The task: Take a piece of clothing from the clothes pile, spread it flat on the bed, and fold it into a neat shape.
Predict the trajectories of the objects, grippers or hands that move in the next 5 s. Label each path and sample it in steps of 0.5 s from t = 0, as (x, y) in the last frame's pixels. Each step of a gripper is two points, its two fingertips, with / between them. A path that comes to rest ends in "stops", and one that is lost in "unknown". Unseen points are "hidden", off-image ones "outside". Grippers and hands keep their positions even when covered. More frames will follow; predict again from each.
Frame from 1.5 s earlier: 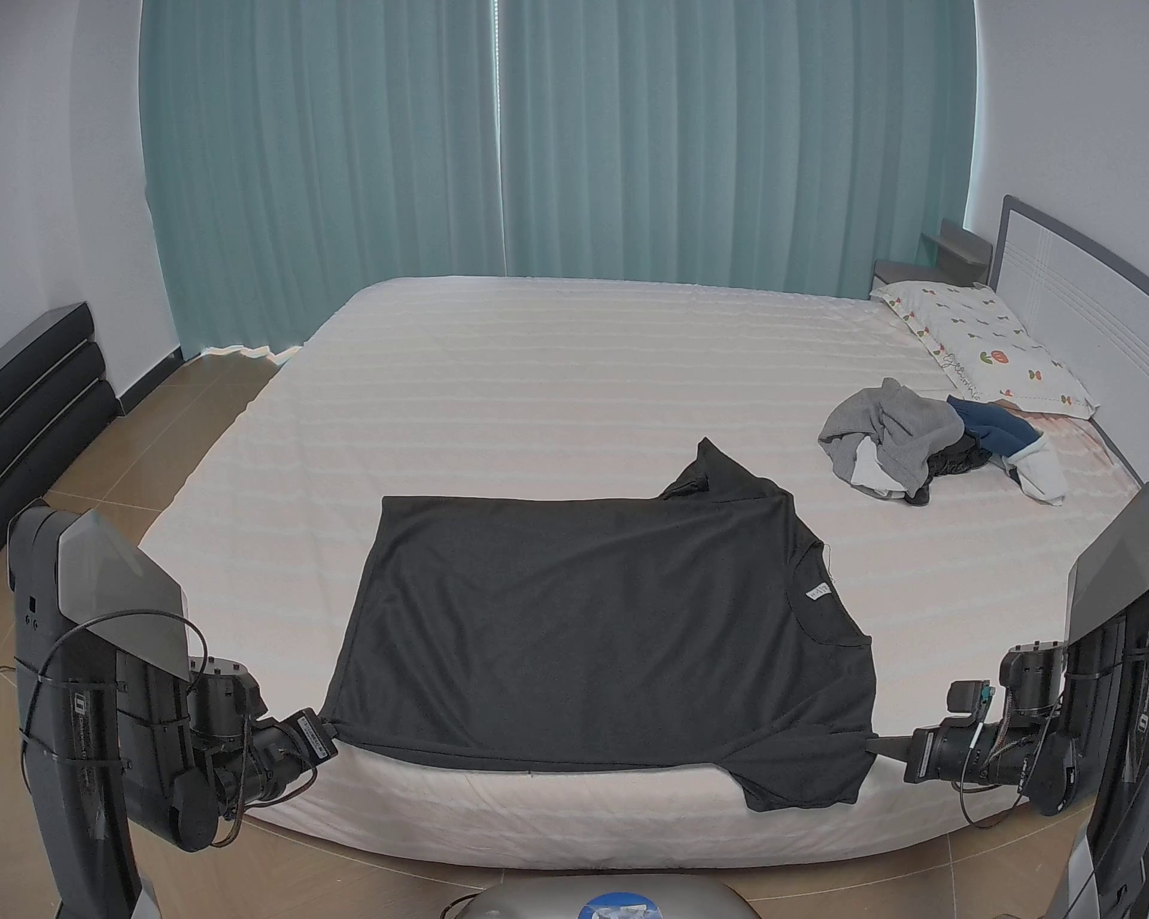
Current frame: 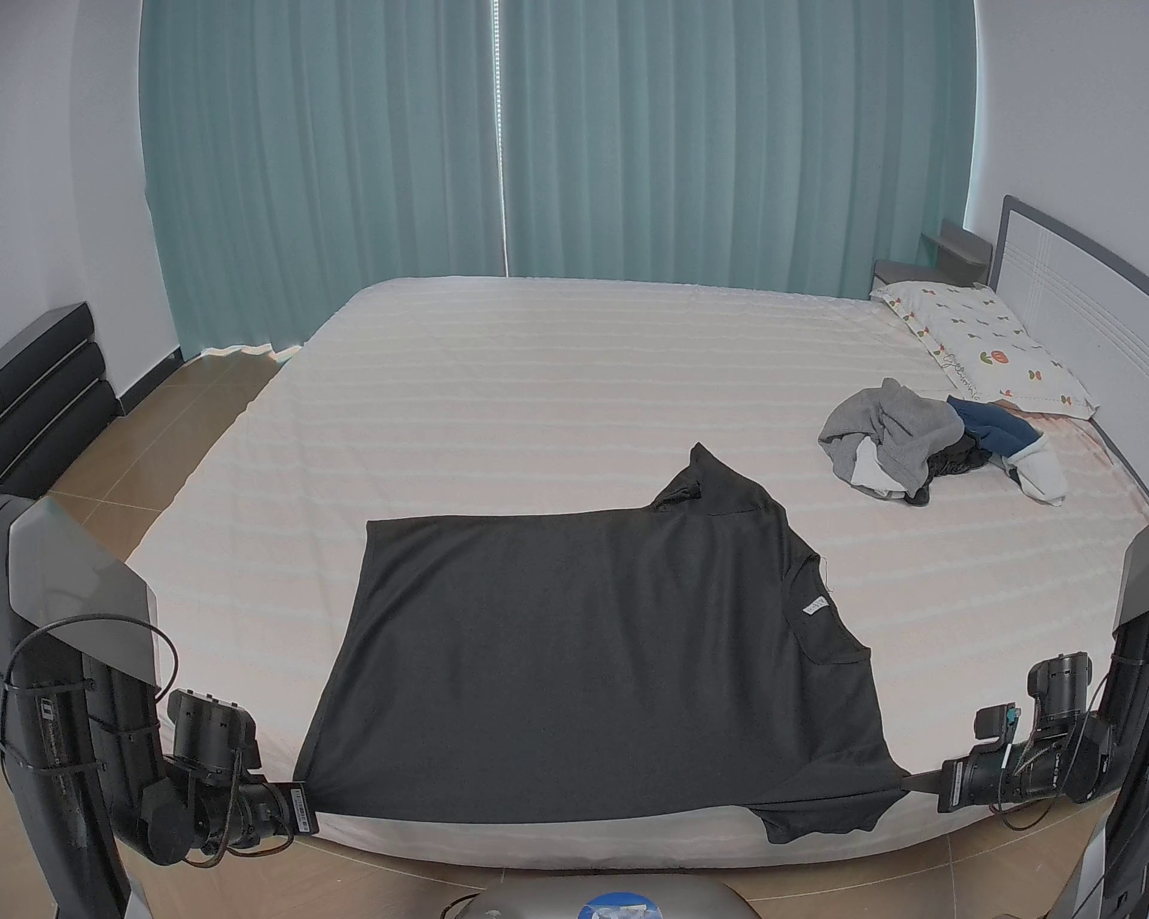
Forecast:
black T-shirt: (610, 664) (607, 671) (603, 678) (600, 660) (597, 641) (595, 632) stops
robot's left gripper: (297, 803)/(301, 803) (297, 831)/(302, 831) (294, 821)/(299, 822) (293, 722)/(297, 721) (293, 696)/(296, 693) (300, 694)/(304, 691) (304, 680)/(307, 677) (320, 666)/(323, 664) (333, 663)/(337, 660) (319, 680)/(361, 640) (304, 679)/(348, 625)
robot's right gripper: (907, 775)/(910, 774) (911, 787)/(914, 786) (918, 776)/(920, 775) (907, 697)/(909, 698) (887, 663)/(889, 663) (890, 626)/(892, 627) (885, 610)/(887, 611) (865, 606)/(868, 607) (840, 613)/(843, 614) (817, 616)/(840, 624) (834, 574)/(861, 620)

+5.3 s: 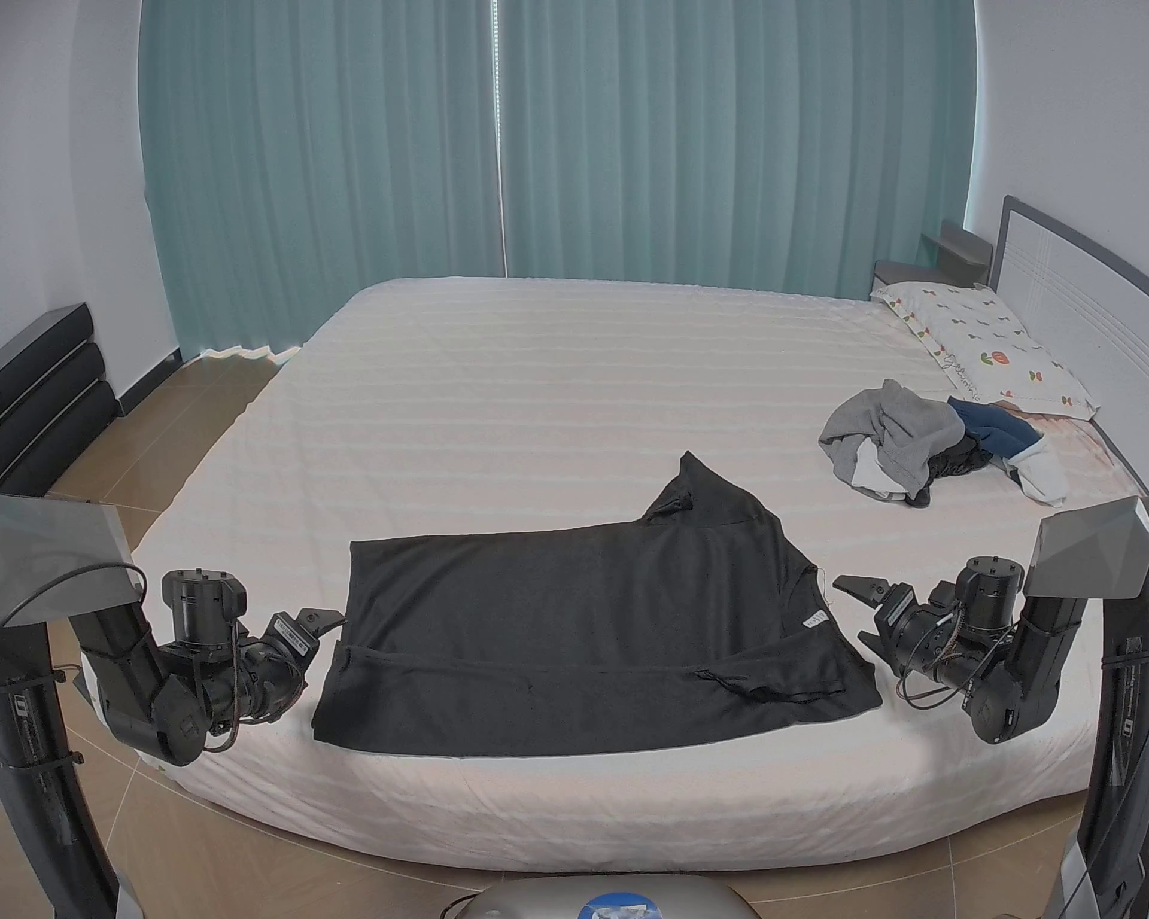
robot's left gripper: (303, 682)/(339, 620) (302, 680)/(339, 619) (315, 679)/(359, 629) (319, 674)/(368, 632) (328, 667)/(331, 664) (325, 678)/(328, 675) (308, 691)/(352, 643) (309, 678)/(349, 627) stops
robot's right gripper: (841, 575)/(863, 627) (835, 593)/(858, 645) (832, 600)/(855, 650) (830, 606)/(854, 655) (826, 612)/(853, 658) (828, 607)/(855, 654) (803, 621)/(839, 670) (781, 652)/(819, 708) (773, 664)/(814, 718) (766, 663)/(809, 715) (787, 678)/(789, 681)

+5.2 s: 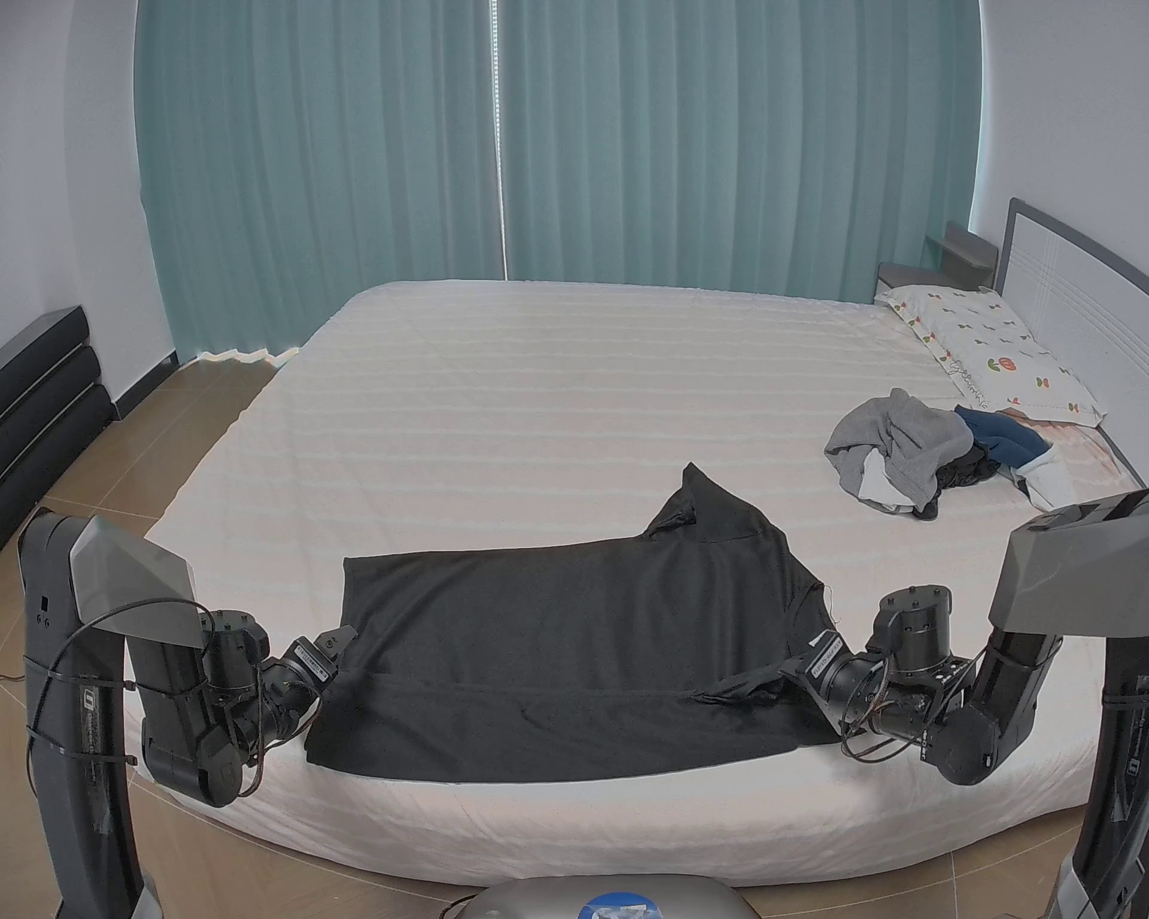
robot's right gripper: (786, 660)/(789, 663) (795, 666)/(798, 670) (786, 674)/(837, 717) (777, 626)/(823, 675) (748, 678)/(799, 717) (772, 644)/(819, 687) (793, 624)/(836, 666) (797, 627)/(838, 668) (799, 628)/(839, 669) (825, 637)/(827, 640) (825, 631)/(827, 633)

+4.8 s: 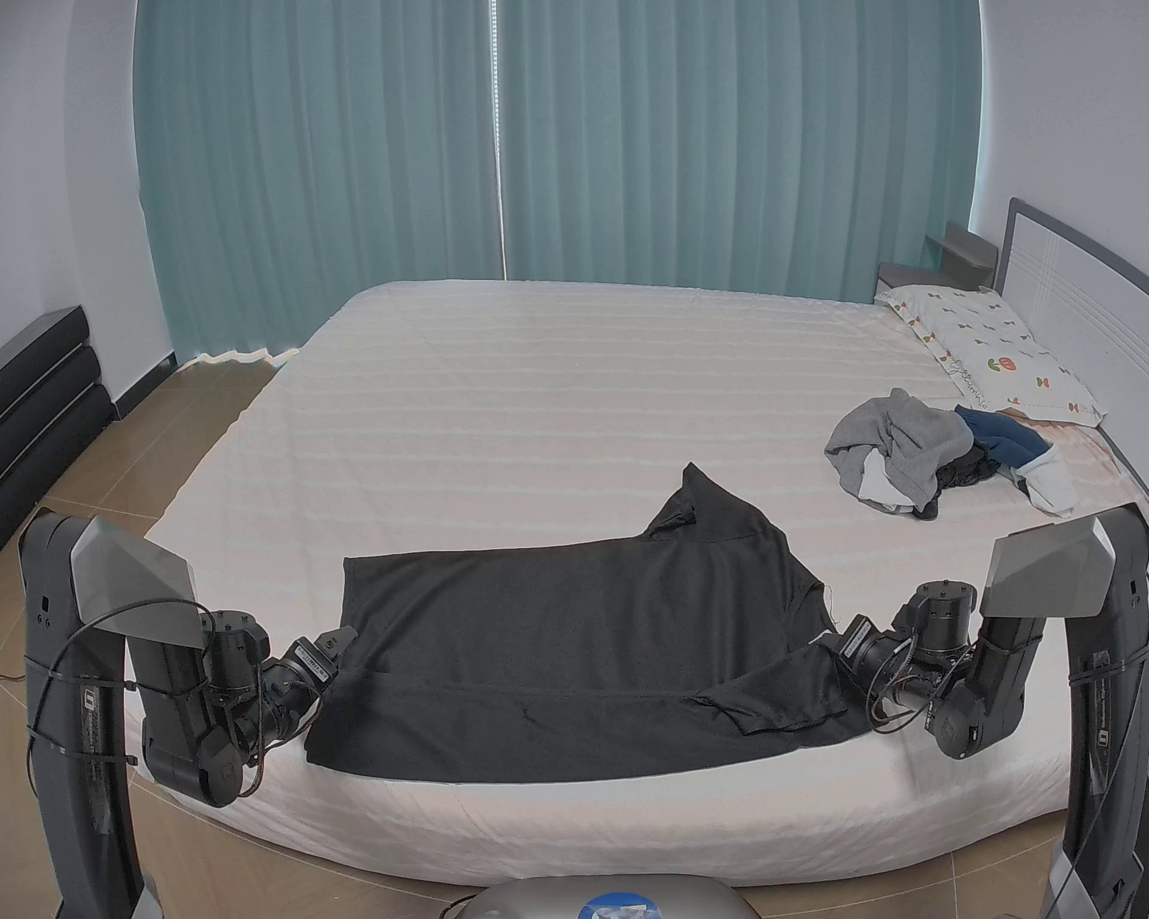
black T-shirt: (598, 652) (598, 652) (594, 652) (602, 661) (609, 671) (611, 676) stops
robot's left gripper: (310, 683)/(351, 634) (309, 682)/(352, 635) (297, 673)/(335, 622) (296, 672)/(334, 621) (304, 673)/(344, 623) (310, 678)/(350, 627) (313, 676)/(353, 626) (315, 641)/(356, 591) (327, 584)/(373, 536) (344, 575)/(393, 534) (351, 590)/(393, 553)
robot's right gripper: (825, 631)/(827, 634) (818, 621)/(837, 643) (846, 576)/(868, 633) (849, 575)/(870, 632) (849, 576)/(869, 633) (848, 576)/(869, 633) (846, 579)/(867, 635) (846, 578)/(867, 633) (844, 587)/(865, 642) stops

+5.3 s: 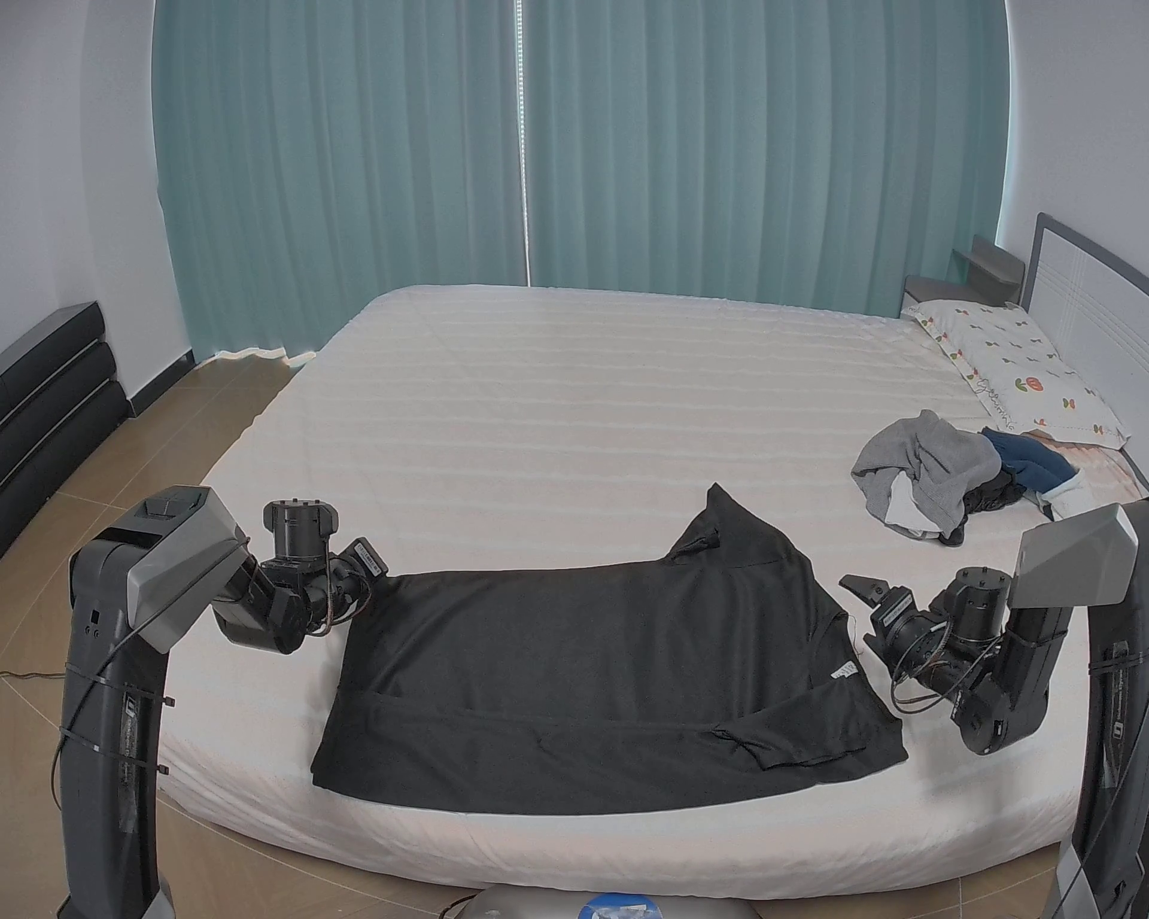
robot's left gripper: (370, 570)/(373, 568) (362, 574)/(365, 572) (361, 582)/(364, 580) (361, 583)/(364, 580) (362, 583)/(364, 581) (360, 581)/(362, 578) (353, 571)/(355, 569) (339, 560)/(342, 558) (329, 553)/(332, 550) stops
robot's right gripper: (847, 575)/(868, 631) (818, 541)/(857, 588) (765, 496)/(818, 527) (756, 509)/(808, 537) (761, 513)/(810, 543) (791, 524)/(793, 526) (804, 514)/(806, 516) (811, 494)/(813, 496) (820, 486)/(822, 488) (821, 496)/(823, 499) (822, 485)/(824, 487)

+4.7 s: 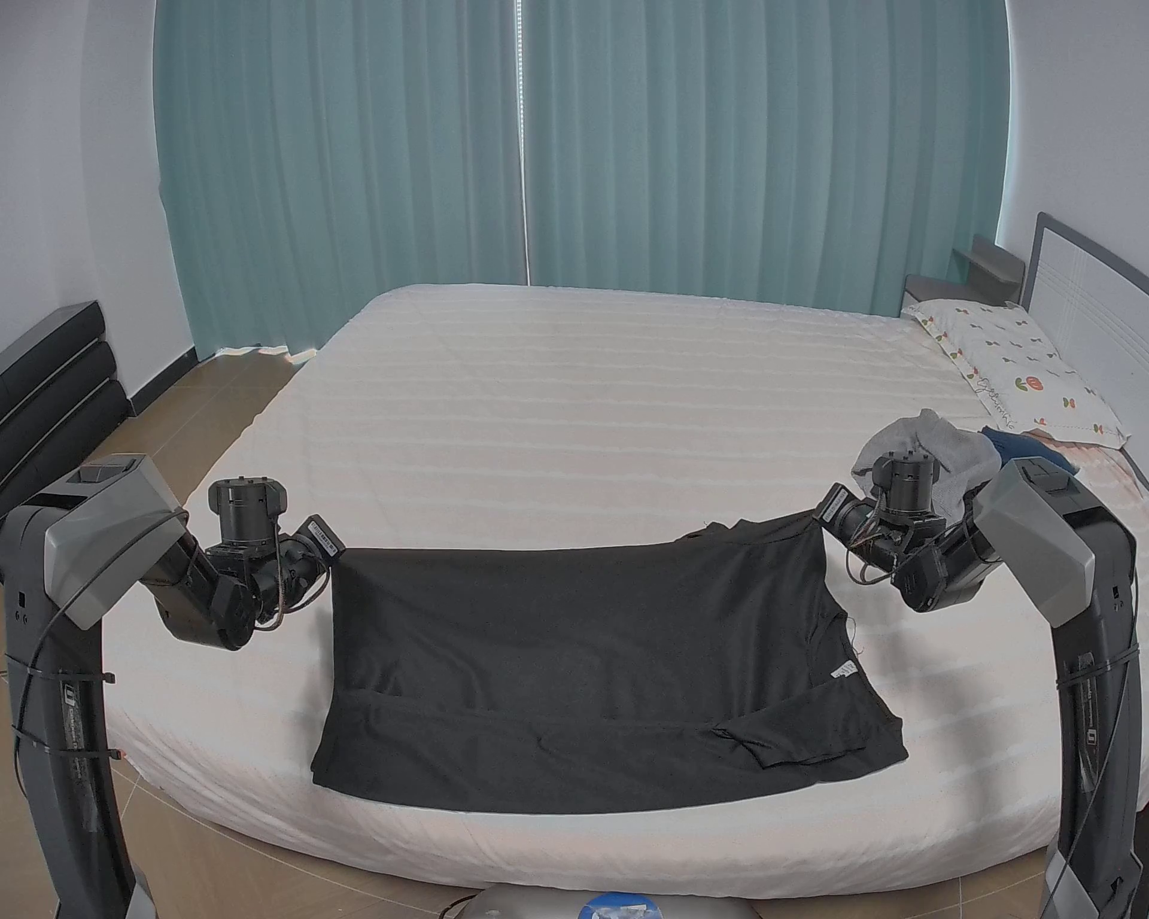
black T-shirt: (600, 669) (598, 664) (601, 677) (604, 693) (605, 706) stops
robot's left gripper: (330, 550)/(332, 547) (329, 544)/(332, 542) (329, 567)/(331, 564) (320, 594)/(323, 592) (309, 631)/(312, 629) (311, 688)/(315, 687) (305, 722)/(334, 712) (284, 681)/(339, 644) (315, 653)/(361, 601) (333, 647)/(366, 621) (341, 625)/(344, 622)
robot's right gripper: (823, 501)/(825, 503) (824, 484)/(826, 486) (825, 506)/(828, 508) (838, 547)/(841, 549) (861, 595)/(864, 596) (863, 649)/(866, 650) (851, 660)/(875, 670) (847, 601)/(890, 638) (824, 576)/(859, 627) stops

